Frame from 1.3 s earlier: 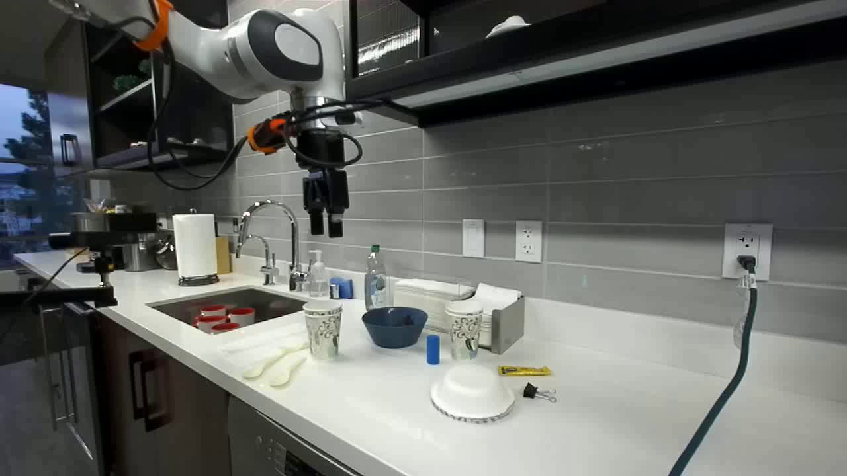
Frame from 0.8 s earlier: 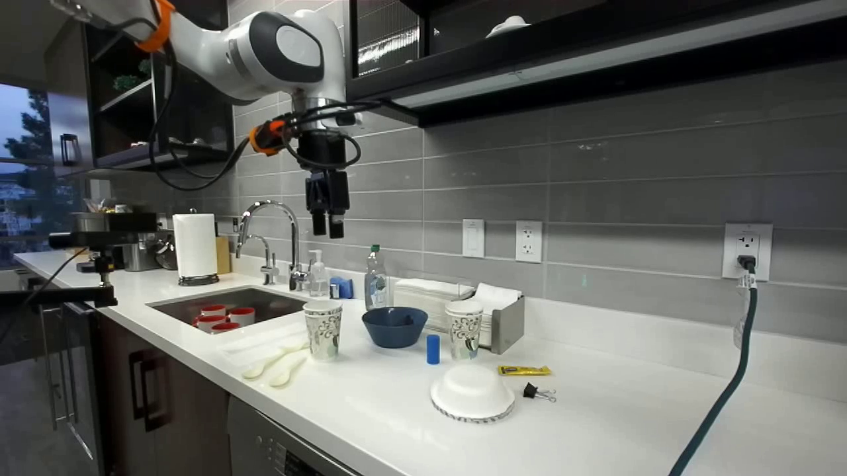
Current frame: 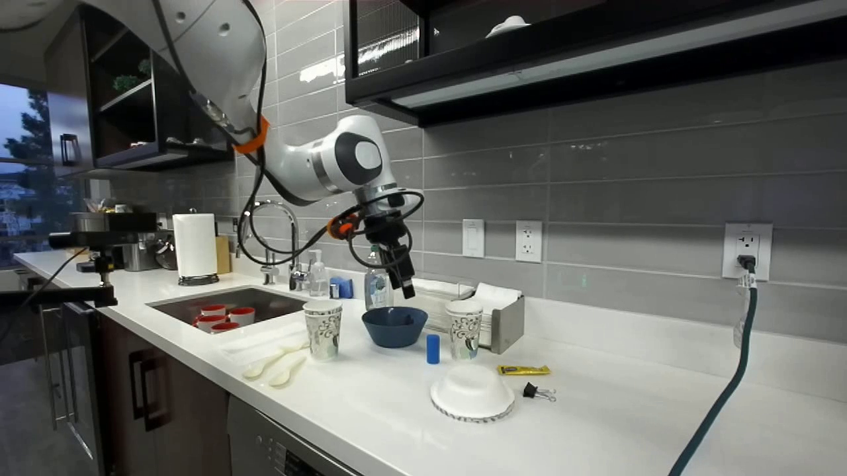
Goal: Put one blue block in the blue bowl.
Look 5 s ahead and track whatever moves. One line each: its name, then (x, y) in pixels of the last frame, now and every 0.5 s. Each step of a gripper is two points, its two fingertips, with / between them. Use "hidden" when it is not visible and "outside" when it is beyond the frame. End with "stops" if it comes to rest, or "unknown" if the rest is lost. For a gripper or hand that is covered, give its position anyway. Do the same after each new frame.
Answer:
blue cylindrical block: (433, 349) (433, 349) (433, 349) (433, 349) (433, 349) (433, 349) (433, 349) (433, 348) (434, 346) (428, 332) (401, 302)
gripper: (410, 296)/(398, 288) (414, 316)/(402, 308) (417, 327)/(403, 320) (419, 330)/(405, 323) (429, 331)/(415, 320) (439, 340)/(424, 325) (431, 342)/(417, 328) (434, 346)/(426, 337) (435, 345)/(430, 339) (434, 326)/(428, 322) (402, 290)/(396, 287)

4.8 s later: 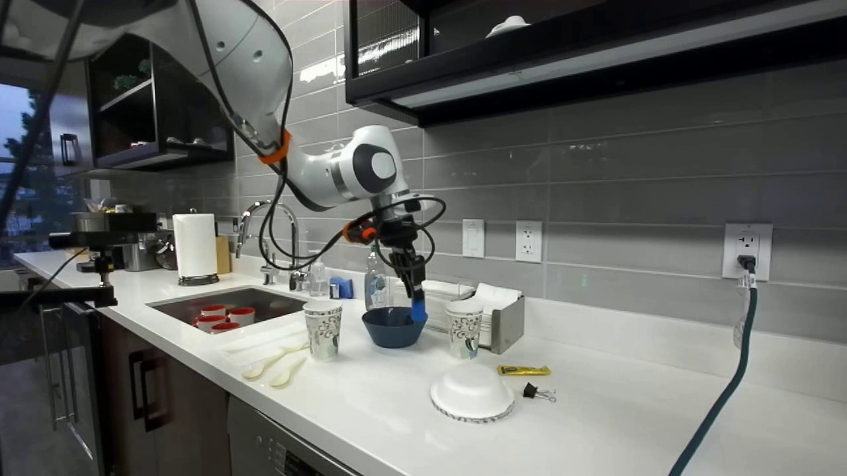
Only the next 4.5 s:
blue cylindrical block: (418, 309) (376, 292) (372, 291) (372, 290) (372, 300) (383, 311) (385, 320) stops
gripper: (420, 300)/(415, 297) (379, 285)/(373, 282) (376, 285)/(370, 282) (375, 285)/(369, 281) (375, 296)/(369, 292) (386, 305)/(380, 301) (389, 314)/(383, 310) (388, 308)/(377, 301) (394, 280)/(374, 274) (386, 281)/(357, 273)

